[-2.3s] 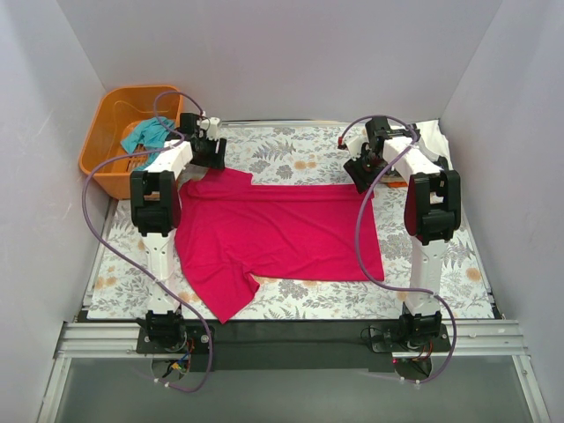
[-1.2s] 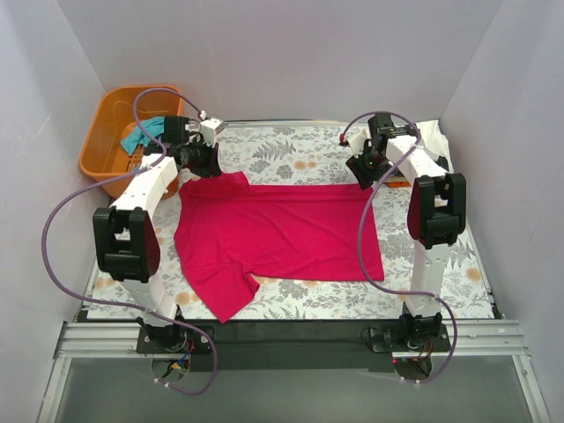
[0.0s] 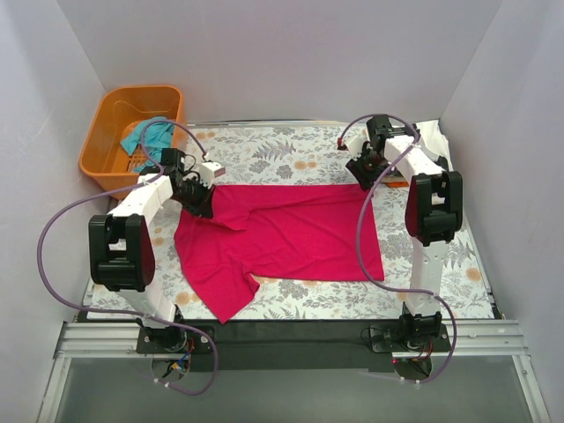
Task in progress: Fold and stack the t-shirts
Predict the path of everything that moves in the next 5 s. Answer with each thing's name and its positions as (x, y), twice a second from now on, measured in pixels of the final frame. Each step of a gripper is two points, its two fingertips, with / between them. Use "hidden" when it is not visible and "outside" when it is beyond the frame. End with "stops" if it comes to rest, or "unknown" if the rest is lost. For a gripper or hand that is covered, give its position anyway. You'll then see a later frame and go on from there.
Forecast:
robot's left gripper: (212, 216)/(214, 217) (212, 216)/(214, 217) (213, 218)/(214, 219) (208, 216)/(210, 217) (206, 223)/(212, 228) (210, 213)/(216, 216) (214, 202)/(223, 205) (213, 249)/(219, 265) (205, 277)/(208, 291) (190, 264)/(196, 277) (191, 269)/(195, 281)
robot's right gripper: (364, 190)/(370, 182) (364, 191)/(368, 187) (368, 188)/(369, 187) (371, 197)/(372, 196) (370, 207)/(375, 200) (359, 199)/(363, 196) (358, 191)/(367, 184) (375, 228)/(381, 216) (381, 266)/(384, 253) (380, 272)/(382, 257) (382, 272)/(384, 261)

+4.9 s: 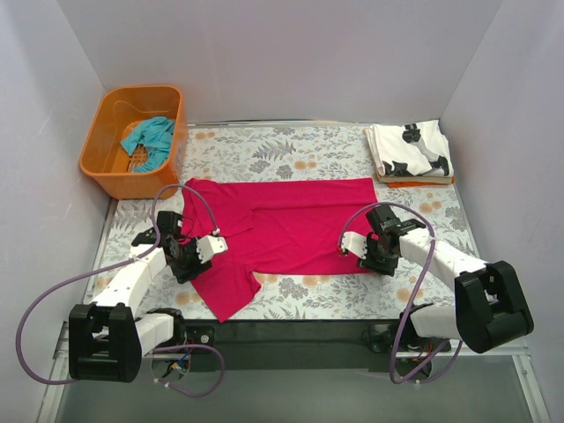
red t-shirt: (273, 235) (272, 235) (273, 227) (275, 219) (276, 215) (276, 214) (277, 213) (277, 213) stops
robot's left gripper: (191, 266)/(195, 278) (192, 276)/(192, 278) (189, 262)/(190, 265) (189, 228)/(191, 230) (193, 214)/(195, 215) (197, 204)/(204, 214) (219, 250)/(224, 260) (221, 248)/(222, 250) (219, 192)/(221, 193) (218, 183)/(220, 185) (219, 172)/(221, 174)
robot's right gripper: (382, 273)/(384, 261) (384, 265)/(384, 263) (387, 259)/(387, 257) (386, 229)/(386, 228) (379, 213)/(380, 211) (377, 202)/(382, 191) (374, 211)/(377, 205) (374, 213)/(377, 207) stops

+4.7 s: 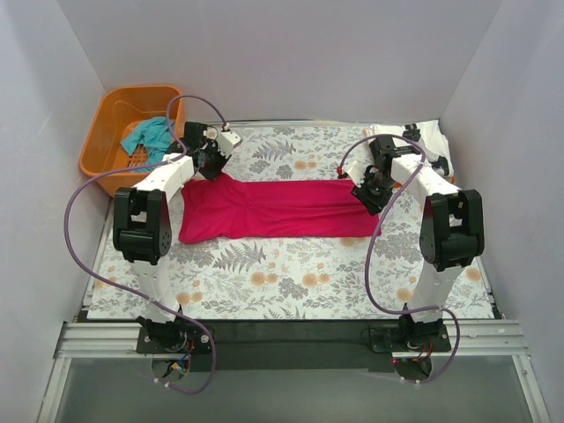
robot's left gripper: (219, 173)/(220, 175) (219, 185)/(220, 186) (218, 194)/(220, 196) (218, 208)/(223, 214) (251, 186)/(258, 196) (257, 207)/(260, 210) (256, 210)/(257, 212) (247, 197)/(252, 201) (233, 193)/(242, 199) (243, 190)/(245, 191) (238, 205)/(248, 212)
robot's right gripper: (371, 215)/(375, 208) (369, 215)/(373, 209) (369, 221)/(373, 215) (368, 216)/(372, 211) (366, 204)/(371, 199) (369, 208)/(371, 206) (371, 201)/(372, 200) (369, 203)/(373, 198) (362, 208)/(365, 204) stops

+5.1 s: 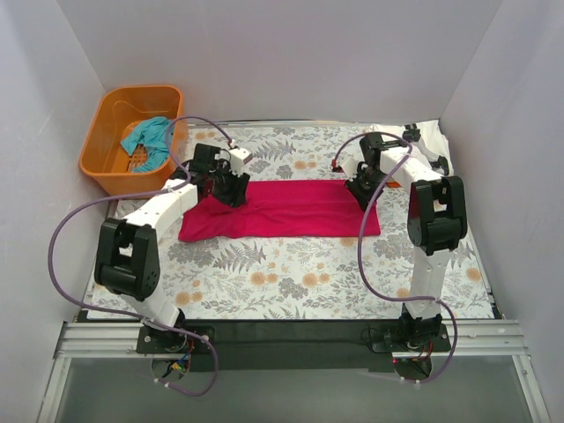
red t-shirt: (279, 209) (285, 211) (291, 213) (292, 217) (286, 234) (279, 211) stops
robot's left gripper: (234, 195)/(245, 202) (222, 210)/(230, 213) (244, 172)/(252, 175) (240, 173)/(250, 175) (242, 179)/(249, 180) (254, 153)/(262, 155) (251, 153)/(263, 157) (245, 245)/(249, 264) (256, 277)/(257, 293) (257, 282)/(257, 289) (251, 288)/(251, 291)
robot's right gripper: (363, 212)/(366, 208) (363, 247)/(365, 244) (350, 240)/(351, 237) (359, 250)/(360, 248) (339, 287)/(339, 285) (308, 272)/(310, 265) (320, 247)/(322, 238) (325, 285)/(322, 274) (319, 287)/(316, 280) (316, 284)/(316, 282) (310, 281)/(309, 280)

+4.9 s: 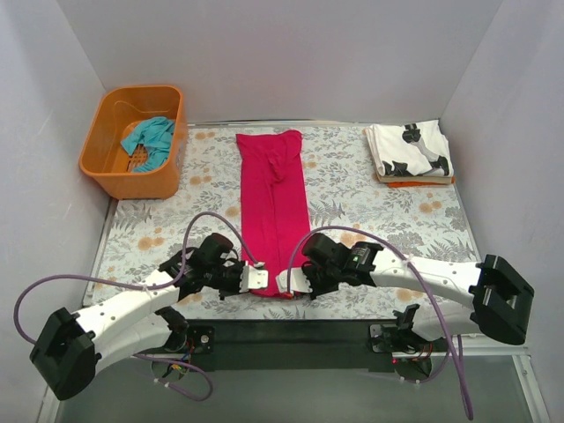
red t-shirt: (276, 214) (275, 202) (274, 191) (273, 186) (272, 185) (272, 185) (272, 185) (272, 185) (269, 198) (266, 215) (266, 226)
robot's left gripper: (251, 289)/(250, 292) (246, 249)/(247, 252) (248, 210)/(249, 212) (244, 188)/(245, 191) (241, 179)/(247, 188) (245, 226)/(249, 240) (247, 231)/(250, 246) (247, 229)/(249, 239) (247, 240)/(247, 242) (239, 256)/(239, 260) (233, 224)/(234, 227)
robot's right gripper: (313, 286)/(312, 284) (313, 251)/(312, 249) (308, 209)/(308, 207) (301, 189)/(301, 187) (307, 189)/(308, 174) (312, 235)/(310, 220) (309, 235)/(307, 220) (307, 236)/(307, 234) (309, 236)/(309, 234) (311, 253)/(311, 251) (309, 212)/(309, 209)

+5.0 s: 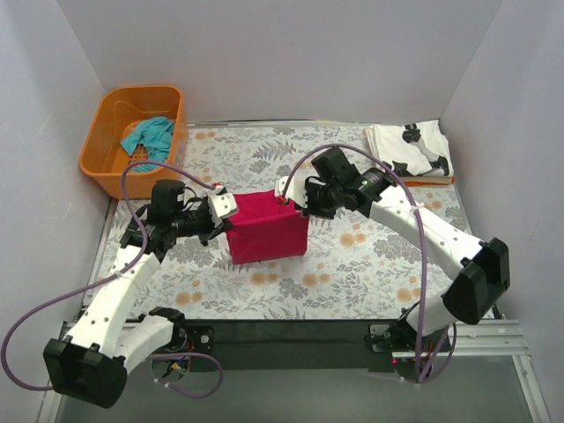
red t-shirt: (266, 226) (265, 223) (265, 218) (263, 215) (261, 213) (260, 211) (260, 211) (261, 211) (261, 211) stops
robot's left gripper: (233, 224)/(234, 227) (229, 204)/(230, 207) (228, 198)/(230, 200) (227, 195)/(229, 197) (223, 168)/(234, 176) (280, 220)/(284, 234) (291, 227)/(295, 238) (294, 227)/(295, 229) (295, 221)/(296, 223) (293, 216)/(294, 218) (295, 214)/(296, 216)
robot's right gripper: (309, 211)/(309, 209) (301, 188)/(301, 186) (294, 177)/(294, 176) (291, 177)/(292, 172) (301, 157)/(311, 140) (327, 192)/(341, 187) (323, 200)/(337, 200) (314, 210)/(332, 216) (293, 203)/(309, 214) (283, 199)/(297, 212) (279, 191)/(292, 205)

